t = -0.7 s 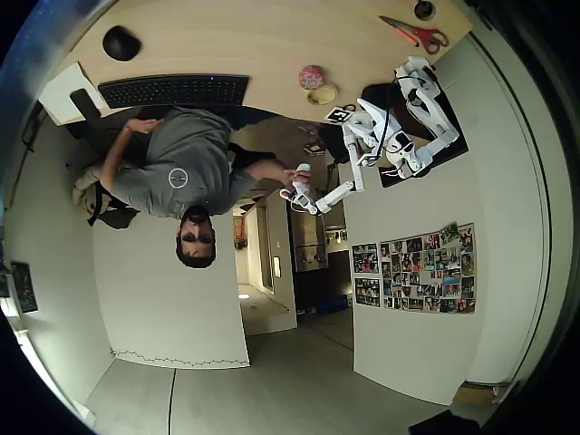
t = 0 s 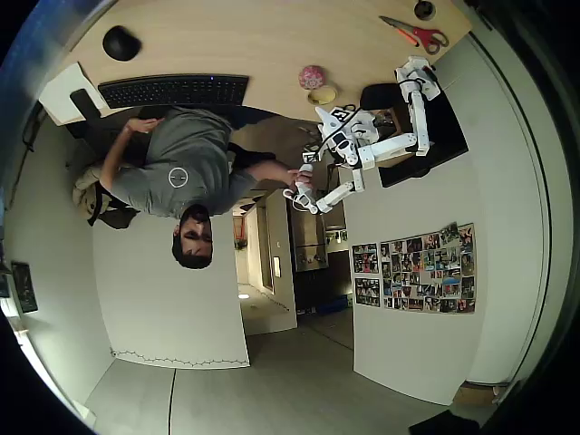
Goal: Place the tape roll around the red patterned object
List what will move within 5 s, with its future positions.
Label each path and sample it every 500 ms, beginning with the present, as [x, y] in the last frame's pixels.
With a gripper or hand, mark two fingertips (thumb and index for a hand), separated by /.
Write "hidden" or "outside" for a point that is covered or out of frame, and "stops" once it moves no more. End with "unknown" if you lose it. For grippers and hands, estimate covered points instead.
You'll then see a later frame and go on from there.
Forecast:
masking tape roll: [322, 94] [322, 94] [322, 94] [323, 94] [325, 94] [325, 94] [325, 96] [325, 97] [324, 85] [321, 80] [312, 85]
white robot gripper: [315, 109]/[318, 107] [319, 107]/[322, 105] [322, 104]/[326, 101] [325, 98]/[329, 95] [328, 92]/[332, 88] [331, 89]/[336, 85] [334, 92]/[338, 87] [337, 94]/[341, 90] [340, 84]/[345, 81] [338, 80]/[343, 77] [328, 83]/[333, 81]
human hand on the right: [294, 190]/[288, 171] [295, 184]/[293, 166] [297, 178]/[296, 161] [298, 174]/[297, 156] [299, 169]/[298, 152] [300, 167]/[299, 150] [301, 170]/[300, 153] [303, 173]/[301, 156] [299, 171]/[298, 153] [295, 173]/[293, 155] [291, 176]/[288, 158]

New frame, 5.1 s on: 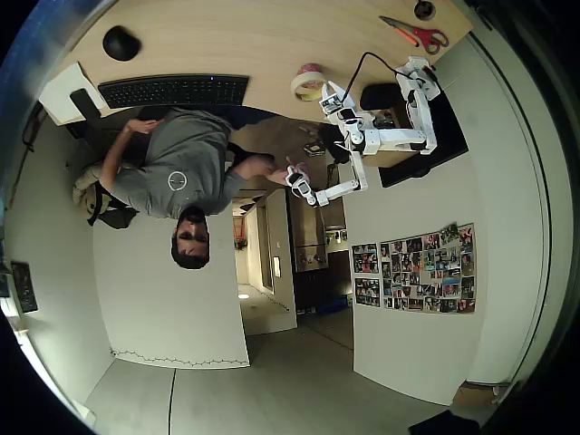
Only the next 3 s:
masking tape roll: [309, 86] [310, 78] stops
white robot gripper: [325, 83]/[330, 82] [313, 94]/[331, 82] [315, 115]/[337, 96] [324, 119]/[334, 109] [318, 118]/[321, 116] [314, 119]/[317, 118] [325, 114]/[328, 112]
human hand on the left: [154, 121]/[163, 120] [154, 121]/[164, 119] [154, 121]/[163, 119] [158, 120]/[170, 118] [174, 114]/[186, 115] [194, 111]/[205, 108] [201, 112]/[212, 103]
human hand on the right: [290, 176]/[287, 158] [289, 180]/[292, 162] [293, 189]/[298, 169] [296, 196]/[301, 180] [293, 197]/[296, 183] [294, 197]/[297, 183] [299, 191]/[301, 174]

